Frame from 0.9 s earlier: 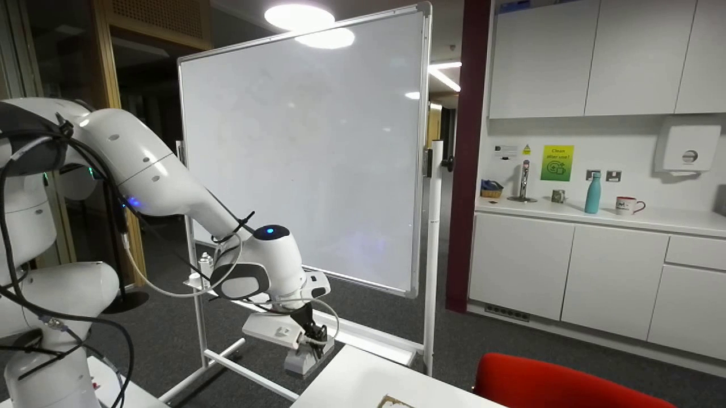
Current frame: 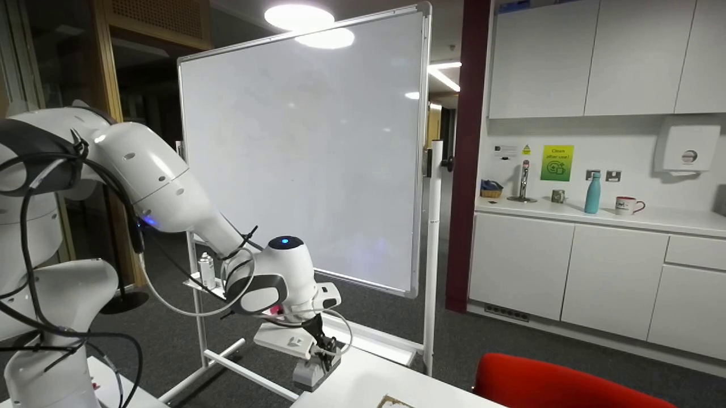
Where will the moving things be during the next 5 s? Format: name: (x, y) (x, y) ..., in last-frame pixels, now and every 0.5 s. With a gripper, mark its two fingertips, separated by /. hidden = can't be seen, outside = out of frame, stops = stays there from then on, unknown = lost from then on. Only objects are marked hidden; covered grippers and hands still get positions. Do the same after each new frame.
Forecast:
grey whiteboard eraser: (316, 368) (316, 363) (321, 367) (326, 373) (333, 369) (339, 368) (338, 371) (335, 375) stops
gripper: (327, 370)/(309, 365) (326, 366)/(309, 360) (330, 369)/(313, 362) (334, 376)/(317, 369) (342, 372)/(325, 365) (349, 371)/(332, 366) (347, 372)/(330, 368) (343, 375)/(327, 370) (347, 377)/(321, 368) (349, 372)/(323, 364) (346, 359)/(320, 352)

